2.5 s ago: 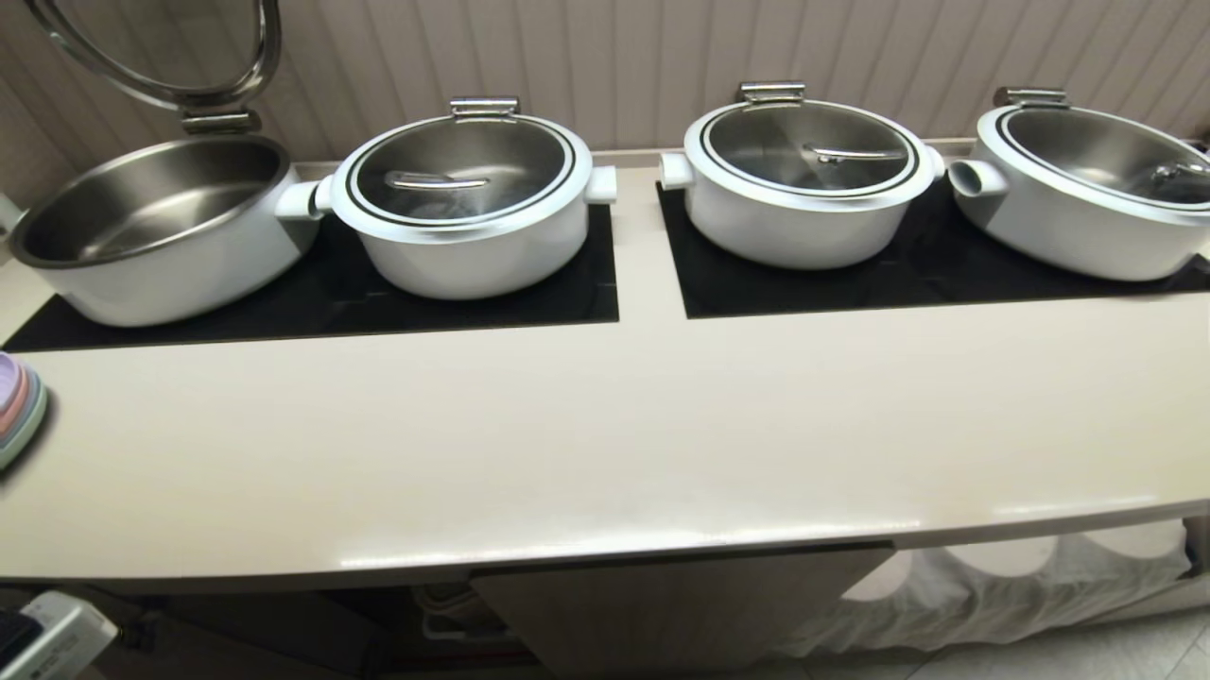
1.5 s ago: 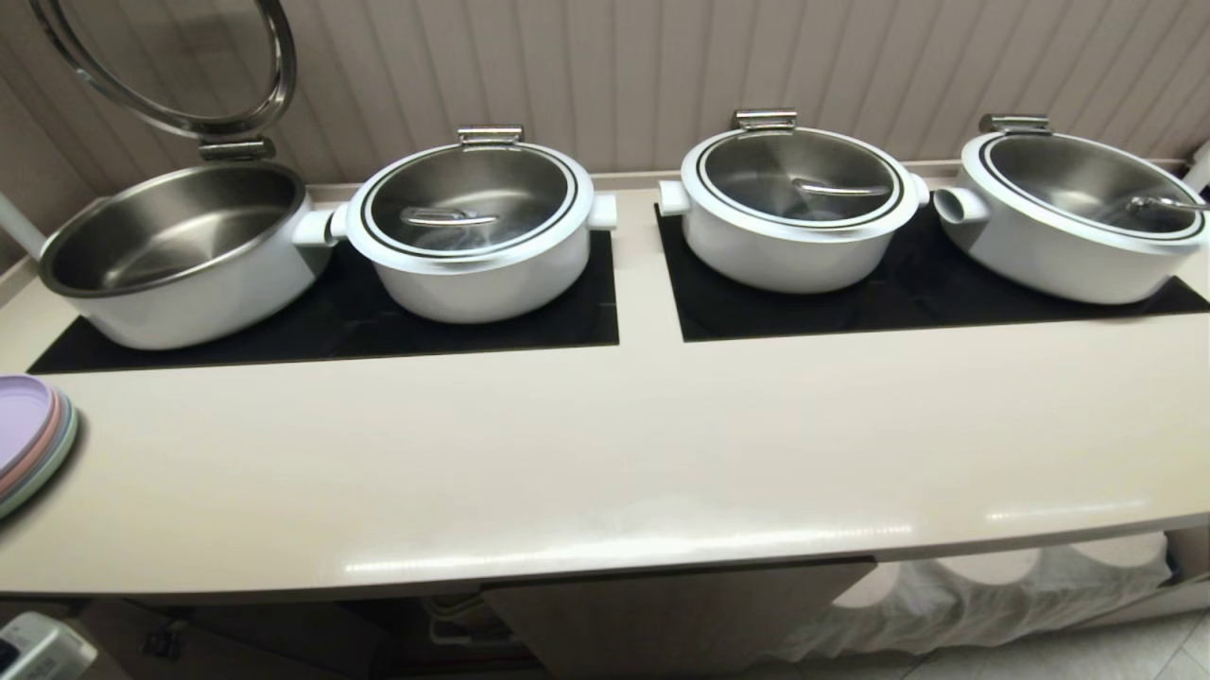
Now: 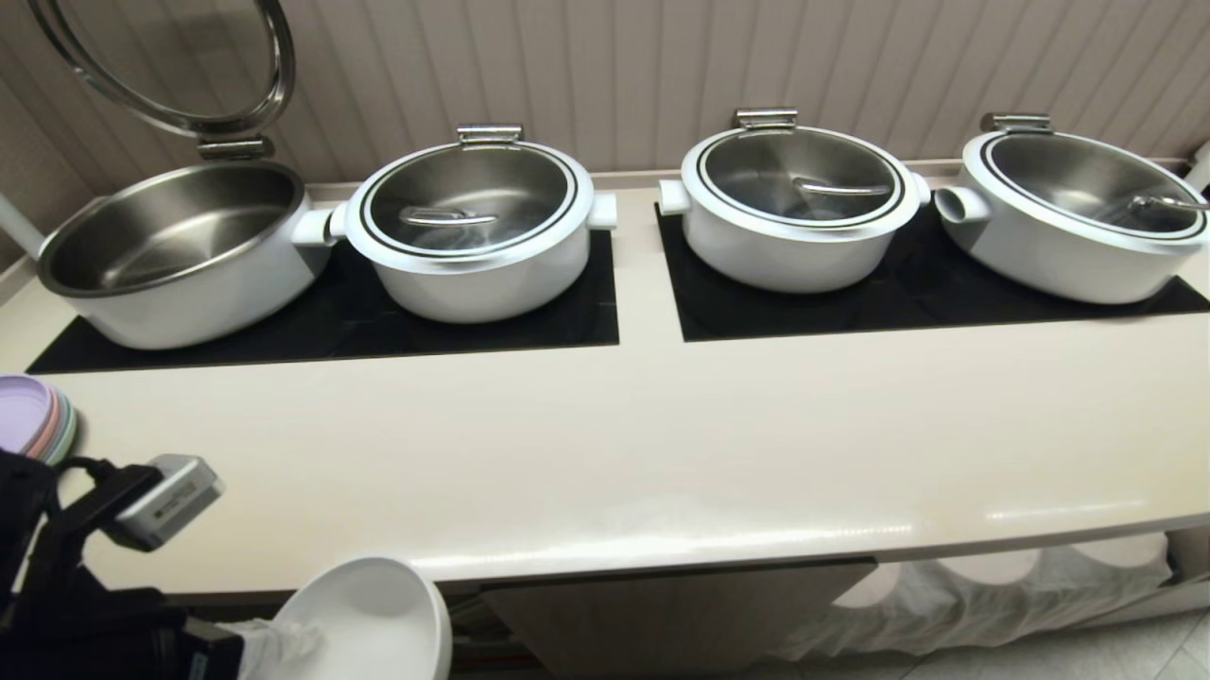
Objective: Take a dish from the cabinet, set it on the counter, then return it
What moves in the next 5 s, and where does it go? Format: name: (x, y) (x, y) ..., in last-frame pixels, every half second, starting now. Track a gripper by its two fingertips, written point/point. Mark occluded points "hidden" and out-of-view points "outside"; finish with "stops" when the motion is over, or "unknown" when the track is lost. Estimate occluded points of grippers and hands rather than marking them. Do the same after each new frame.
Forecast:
white bowl: (357, 644) (410, 611) (459, 582) (465, 581) (512, 514) (548, 450) (575, 415) (595, 408) (603, 414) stops
robot's left gripper: (305, 639)/(310, 641) (380, 580)/(385, 581) (416, 559)/(421, 560) (418, 563)/(423, 564) (464, 503)/(469, 504) (496, 432)/(501, 432) (527, 400)/(531, 400) (547, 413)/(551, 413) (553, 417)/(557, 417) stops

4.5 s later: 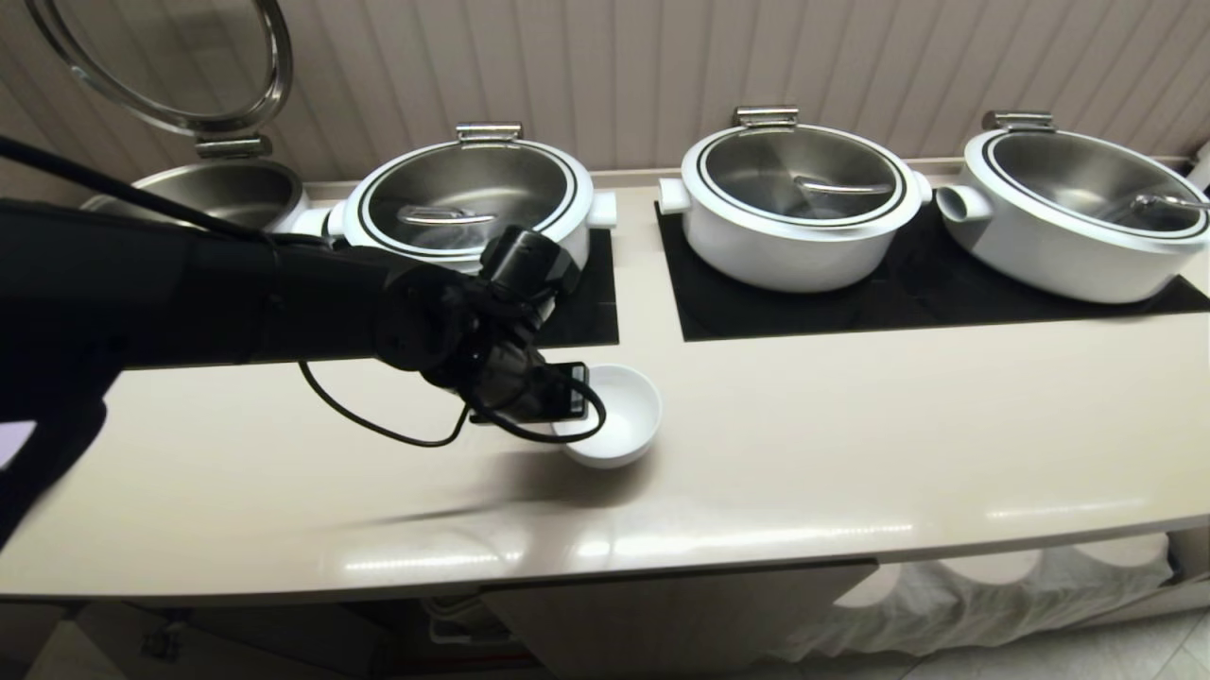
robot's left gripper: (557, 420)/(561, 419) (557, 419)/(561, 419) (555, 418)/(563, 417) (531, 418)/(588, 413) (520, 418)/(597, 412) (513, 412)/(598, 405) (493, 393)/(584, 387) (492, 379)/(569, 372) (495, 413)/(499, 413) (431, 443)/(434, 443) (295, 462)/(299, 461)

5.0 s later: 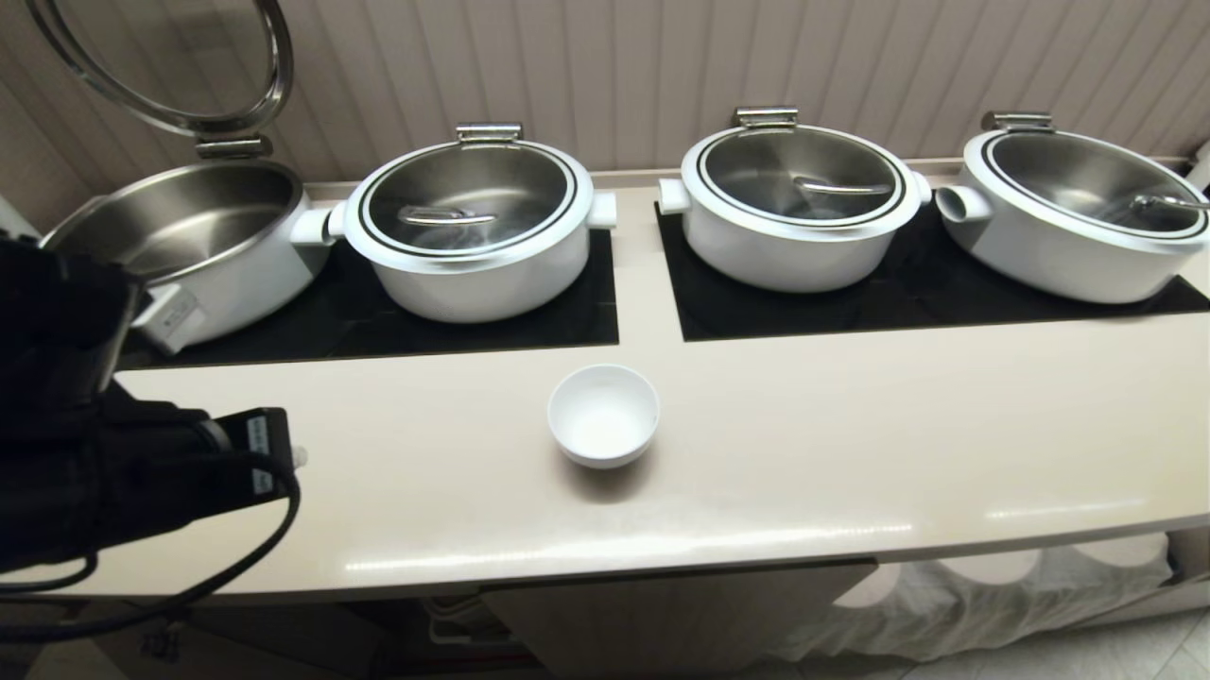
robot's left gripper: (295, 462)/(299, 461) (157, 531)/(162, 530) (59, 577)/(63, 576) outside outside outside stops

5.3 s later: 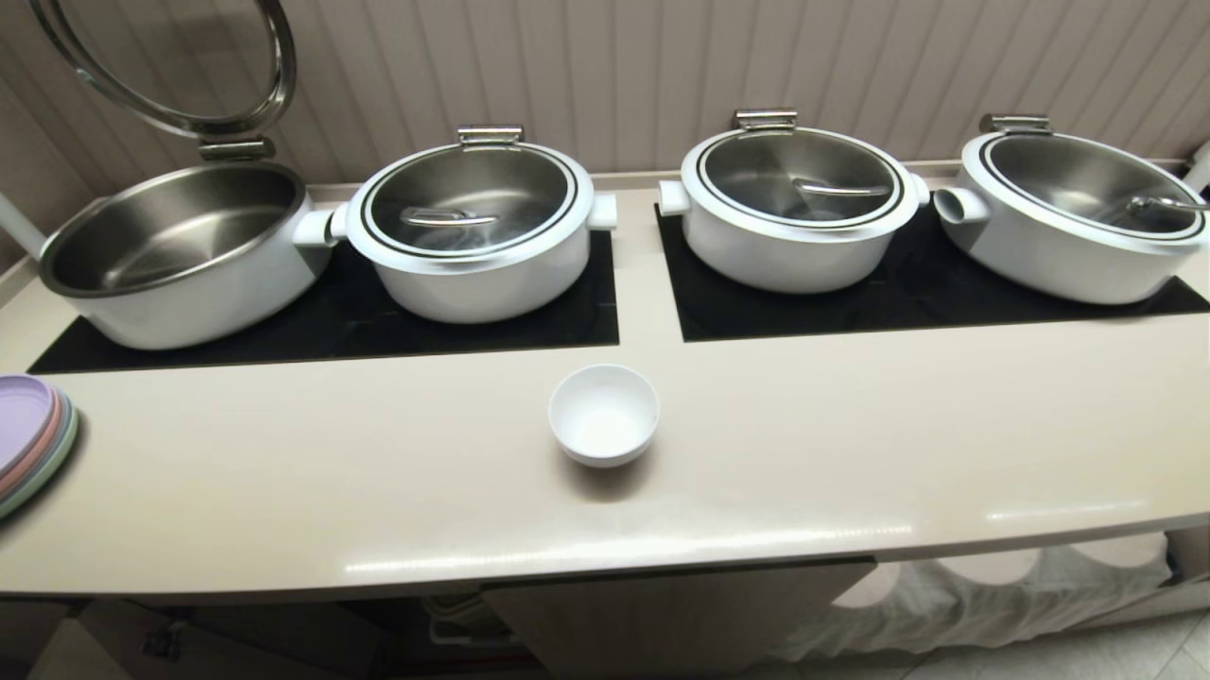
white bowl: (605, 416) (592, 417) (524, 417) (486, 416) stops
robot's left gripper: outside outside outside outside outside outside outside outside (48, 456)/(52, 457) (159, 268)/(162, 267) (310, 416)/(313, 415)

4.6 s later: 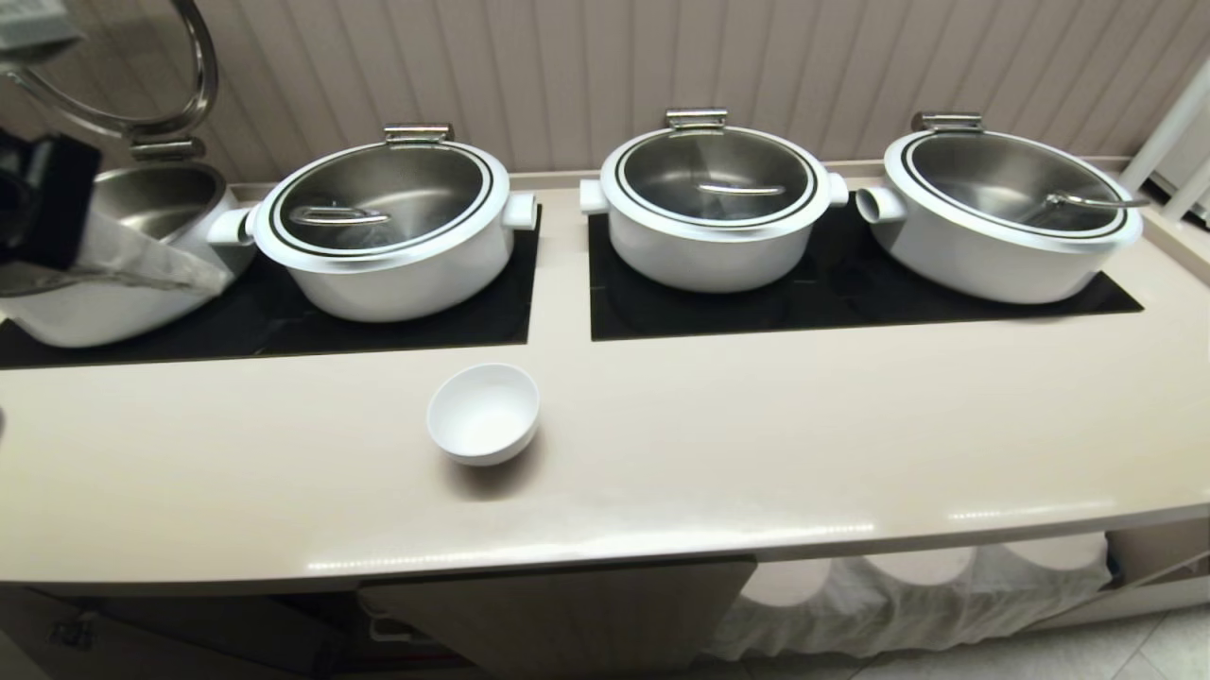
robot's left gripper: (204, 287)/(207, 286) (326, 424)/(329, 424) (357, 445)/(392, 442) (368, 430)/(445, 419) (366, 445)/(457, 438) (383, 454)/(474, 448) (387, 453)/(478, 448) (391, 447)/(482, 442) (376, 440)/(465, 433) (382, 440)/(470, 433) (387, 442)/(476, 436)

